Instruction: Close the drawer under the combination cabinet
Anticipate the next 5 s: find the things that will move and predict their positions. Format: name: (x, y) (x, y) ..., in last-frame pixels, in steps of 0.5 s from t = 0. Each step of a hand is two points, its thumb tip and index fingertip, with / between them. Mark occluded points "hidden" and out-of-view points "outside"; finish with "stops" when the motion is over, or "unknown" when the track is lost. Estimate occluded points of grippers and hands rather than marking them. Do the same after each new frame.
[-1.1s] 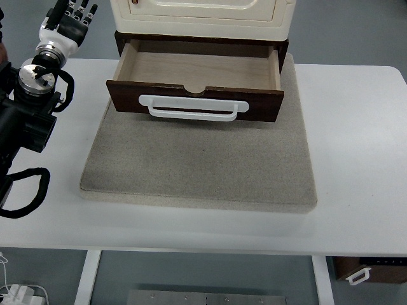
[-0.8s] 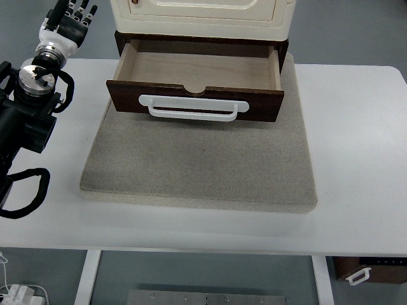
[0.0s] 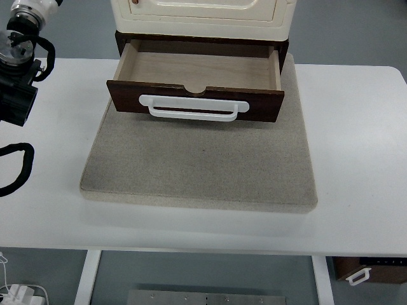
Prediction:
black and white robot hand: outside outside outside outside (356, 25)/(388, 0) (329, 103)/(375, 61) (281, 206)/(344, 148) (231, 214)/(285, 172) (207, 194)/(251, 158) (196, 175)/(236, 140) (191, 154)/(225, 119)

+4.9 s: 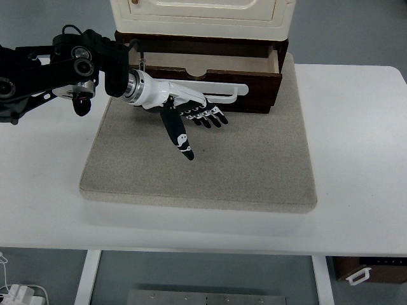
black and white robot hand: (192, 159)/(227, 123) (186, 138)/(217, 103) (185, 122)/(211, 85) (191, 116)/(218, 75) (217, 106)/(254, 59) (241, 58)/(275, 10) outside outside outside outside (12, 0)/(27, 0)

